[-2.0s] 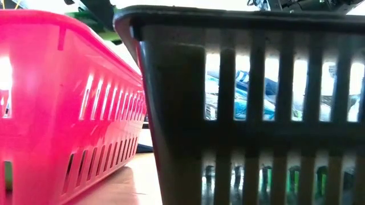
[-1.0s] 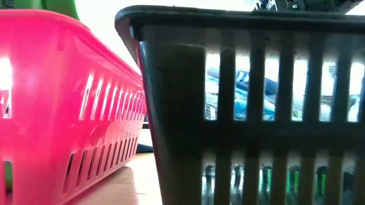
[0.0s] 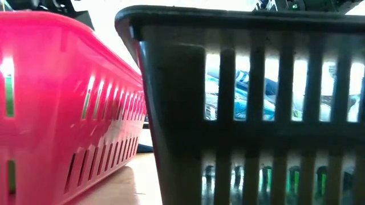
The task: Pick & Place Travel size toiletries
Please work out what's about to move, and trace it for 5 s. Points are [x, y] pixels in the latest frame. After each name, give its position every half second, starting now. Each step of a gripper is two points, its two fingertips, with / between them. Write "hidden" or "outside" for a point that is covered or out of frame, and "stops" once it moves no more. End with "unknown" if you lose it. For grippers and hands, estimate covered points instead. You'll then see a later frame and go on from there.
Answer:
left gripper: [17, 85]/[86, 88] [51, 57]/[106, 65] [74, 74]/[120, 80] [66, 94]/[124, 98] [67, 119]/[125, 120] [74, 137]/[125, 137] [86, 140]/[125, 140] [97, 142]/[125, 142] [86, 122]/[112, 122] [68, 97]/[94, 97] [108, 74]/[131, 74]

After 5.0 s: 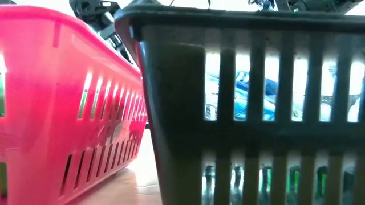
left gripper: [108, 74]/[131, 74] [137, 63]/[160, 63] [148, 57]/[171, 57] [163, 55]/[185, 55] [175, 58]/[197, 58] [180, 65]/[201, 65] [182, 68]/[202, 68] [182, 73]/[202, 73] [180, 88]/[200, 88] [180, 94]/[200, 94] [180, 98]/[200, 98]

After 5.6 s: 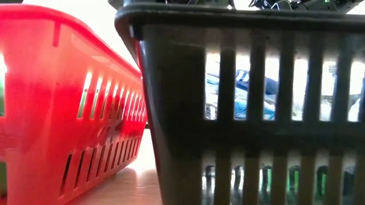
left gripper: [180, 102]/[200, 102] [177, 102]/[201, 102] [175, 102]/[202, 102] [174, 102]/[202, 102] [174, 98]/[202, 98] [174, 90]/[202, 90] [172, 85]/[202, 85] [168, 81]/[201, 81] [164, 80]/[199, 80] [162, 80]/[198, 80] [160, 80]/[197, 80]

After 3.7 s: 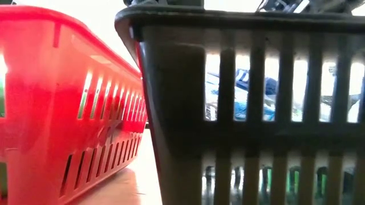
left gripper: [165, 80]/[200, 80] [163, 80]/[199, 80] [162, 80]/[198, 80] [160, 80]/[197, 80] [160, 82]/[197, 82] [160, 88]/[197, 88] [162, 95]/[198, 95] [165, 101]/[199, 101] stops

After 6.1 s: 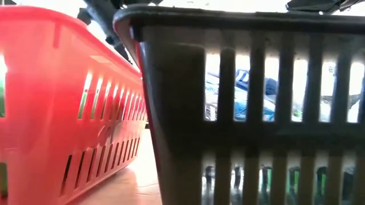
right gripper: outside outside outside [254, 40]/[305, 40] [252, 43]/[302, 43] [251, 46]/[299, 46] [251, 46]/[299, 46] [251, 46]/[299, 46] [251, 46]/[299, 46] [254, 46]/[301, 46] [268, 48]/[308, 48]

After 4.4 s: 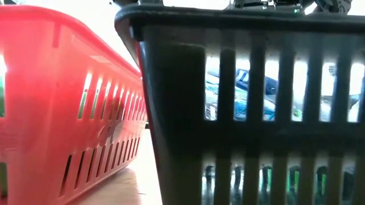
right gripper: [251, 46]/[299, 46] [265, 46]/[308, 46] [277, 58]/[310, 59] [281, 67]/[310, 67] [279, 70]/[308, 70] [279, 69]/[310, 69] [282, 67]/[312, 67] [298, 69]/[328, 71] [295, 70]/[326, 72] [285, 71]/[319, 71] [279, 71]/[315, 71]

